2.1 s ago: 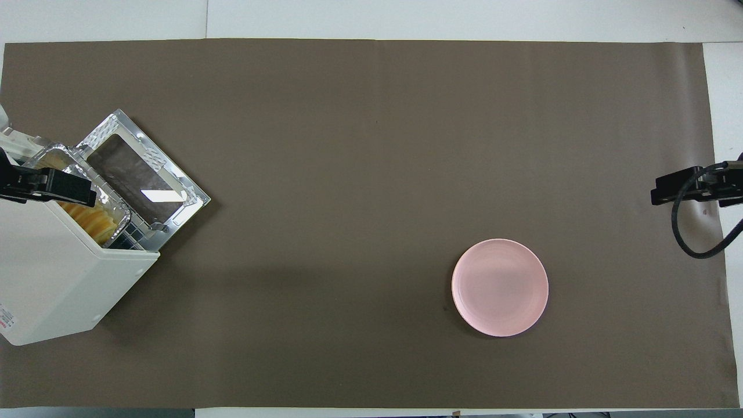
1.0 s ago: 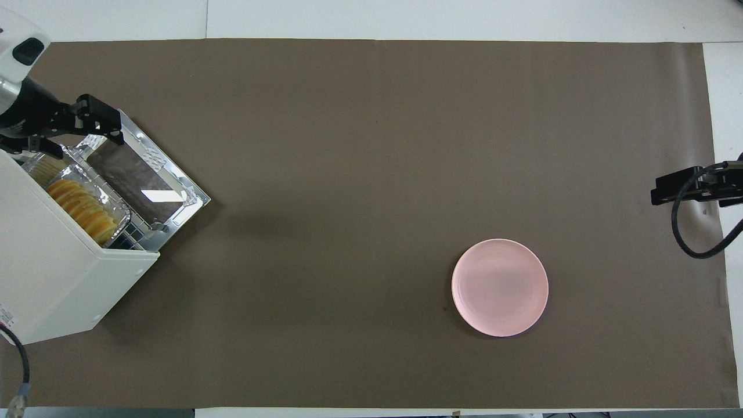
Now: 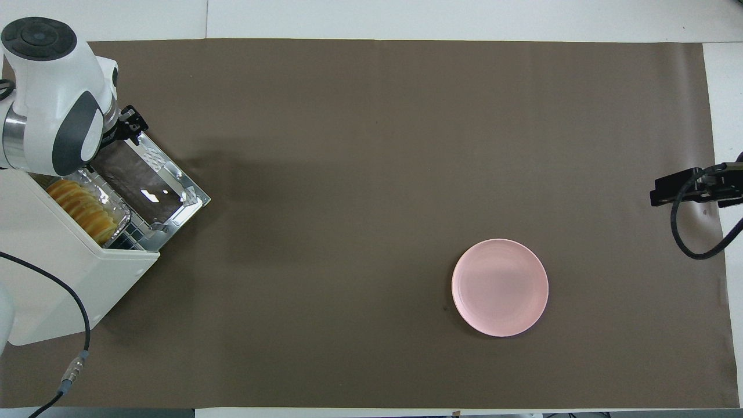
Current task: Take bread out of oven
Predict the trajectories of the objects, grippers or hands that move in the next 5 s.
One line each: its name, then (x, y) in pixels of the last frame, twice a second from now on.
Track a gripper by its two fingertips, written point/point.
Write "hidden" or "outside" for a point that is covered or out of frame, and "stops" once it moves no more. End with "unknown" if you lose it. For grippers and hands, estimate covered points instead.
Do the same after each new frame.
foil tray: (77, 196) (74, 197) (73, 197) (73, 197) (84, 195) (117, 184) (237, 167) (322, 181) (350, 187) (365, 192) (367, 193)
golden ridged bread: (81, 210) (77, 211) (77, 211) (77, 211) (90, 207) (123, 185) (242, 171) (322, 186) (350, 193) (364, 199) (366, 200)
robot's left gripper: (129, 140)/(87, 165) (129, 150)/(87, 176) (120, 145)/(78, 171) (126, 163)/(83, 188) (117, 169)/(99, 179) (132, 145)/(132, 146) (267, 137)/(266, 137) (363, 172)/(362, 172) (388, 182)/(388, 181) (404, 184)/(386, 182) (352, 124)/(300, 135)
robot's right gripper: (719, 198)/(656, 197) (717, 201)/(653, 200) (716, 202)/(653, 201) (716, 203)/(653, 202) (716, 203)/(653, 202) (716, 203)/(653, 202) (716, 203)/(653, 202) (716, 203)/(653, 202) (716, 211)/(653, 210) (708, 207)/(645, 212) (671, 184)/(609, 196)

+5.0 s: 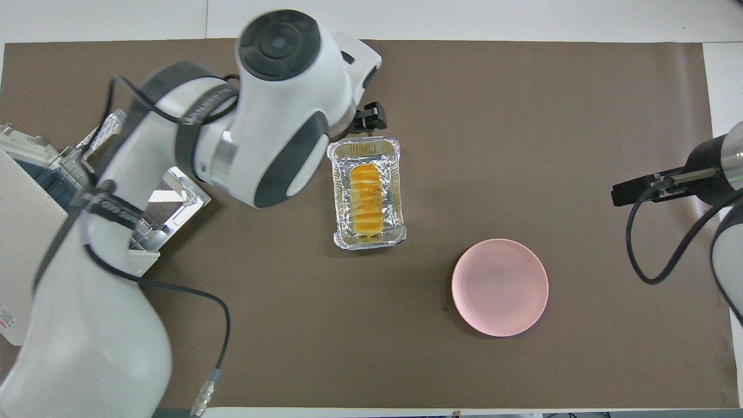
foil tray: (367, 193) (367, 193) (367, 193) (367, 193) (367, 193) (367, 193) (367, 193) (370, 191) (426, 170) (494, 156) (498, 166)
golden ridged bread: (366, 200) (366, 200) (366, 200) (366, 200) (366, 200) (366, 200) (366, 200) (369, 198) (426, 178) (491, 165) (493, 174)
robot's left gripper: (365, 128)/(315, 138) (159, 145)/(94, 158) (86, 230)/(17, 234) (99, 225)/(33, 229) (104, 223)/(39, 227) (112, 230)/(49, 234) (104, 230)/(39, 234) stops
robot's right gripper: (679, 186)/(617, 197) (562, 168)/(509, 184) (464, 170)/(416, 177) (438, 175)/(394, 180) (430, 189)/(389, 191) (427, 199)/(390, 200) (413, 200)/(386, 202) (400, 204)/(398, 204) (446, 175)/(446, 175) (536, 169)/(536, 169) (529, 177)/(525, 176)

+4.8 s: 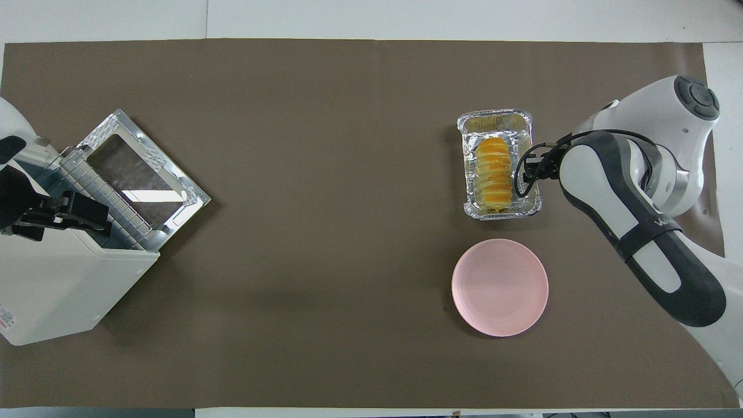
golden ridged bread: (493, 173) (493, 175) (493, 175) (493, 175) (489, 175) (486, 175) (486, 175) (485, 175) (485, 175) (499, 176) (529, 208)
robot's right gripper: (527, 177)/(526, 177) (545, 171)/(524, 170) (547, 158)/(506, 162) (534, 170)/(495, 173) (523, 175)/(486, 178) (531, 172)/(491, 175) (527, 164)/(486, 165) (513, 166)/(474, 165) (501, 172)/(477, 170) (495, 171)/(489, 171) (540, 198)/(535, 198)

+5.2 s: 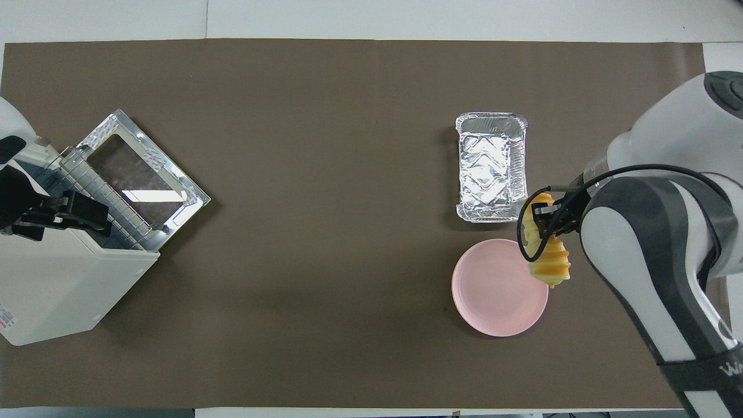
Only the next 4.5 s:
golden ridged bread: (546, 240) (523, 283) (503, 290) (499, 290) (499, 284) stops
robot's right gripper: (547, 236)/(543, 236) (528, 289)/(524, 289) (506, 290)/(501, 290) (502, 285)/(498, 285) (509, 277)/(487, 277) (544, 254)/(494, 255) (630, 221)/(571, 224) (677, 201)/(615, 203) (684, 204)/(622, 207) (685, 209)/(622, 211)

